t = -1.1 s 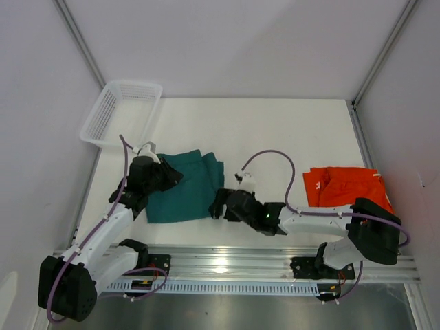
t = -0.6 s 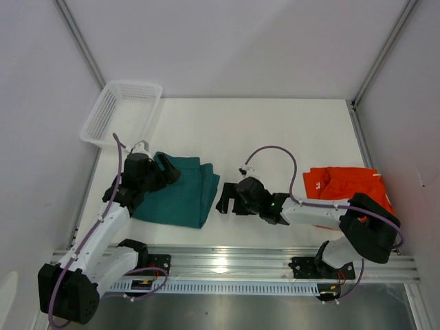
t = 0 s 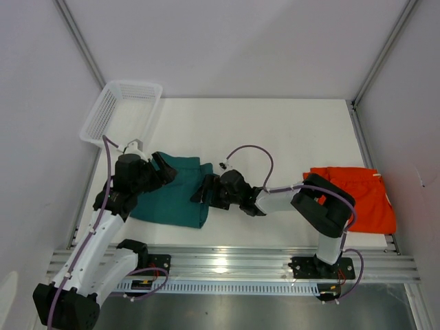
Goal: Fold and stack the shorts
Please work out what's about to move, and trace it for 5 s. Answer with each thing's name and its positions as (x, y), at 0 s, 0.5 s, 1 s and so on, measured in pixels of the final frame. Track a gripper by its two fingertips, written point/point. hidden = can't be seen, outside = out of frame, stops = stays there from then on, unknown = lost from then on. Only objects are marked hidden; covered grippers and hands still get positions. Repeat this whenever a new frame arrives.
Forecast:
teal shorts: (174, 190) (171, 188) (210, 182) (213, 182) (213, 182) (214, 181) (219, 180) (236, 175) (285, 166) (320, 175) (343, 190)
robot's left gripper: (159, 179)/(176, 171) (158, 180)/(175, 173) (162, 182)/(178, 175) (168, 189)/(185, 182) (169, 189)/(185, 181) (182, 178)/(189, 175) (191, 178)/(191, 178) (209, 171)/(209, 171) (249, 162)/(249, 162) (299, 169)/(299, 169) (320, 185)/(320, 185)
robot's right gripper: (191, 199)/(208, 203) (200, 196)/(202, 197) (236, 186)/(244, 187) (240, 181)/(257, 184) (234, 181)/(248, 183) (236, 182)/(242, 182) (241, 182)/(241, 182) (261, 174)/(261, 174) (303, 155)/(303, 155) (365, 169)/(365, 169) (385, 187)/(385, 187)

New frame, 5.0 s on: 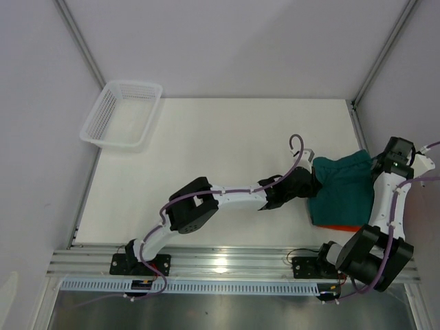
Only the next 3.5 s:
teal shorts: (343, 190) (347, 194) (346, 197) stops
robot's left gripper: (321, 186)/(321, 186) (325, 187)/(328, 188) (305, 190)/(326, 194) (284, 165)/(305, 165) (270, 169)/(291, 171) (265, 165)/(287, 167) (218, 148)/(242, 149) (166, 171)/(191, 169)
robot's right gripper: (385, 187)/(385, 187) (383, 188)/(385, 190) (388, 170)/(400, 189) (353, 154)/(363, 170) (331, 173)/(332, 187) (340, 154)/(347, 167) (285, 143)/(306, 146) (252, 167)/(274, 162)

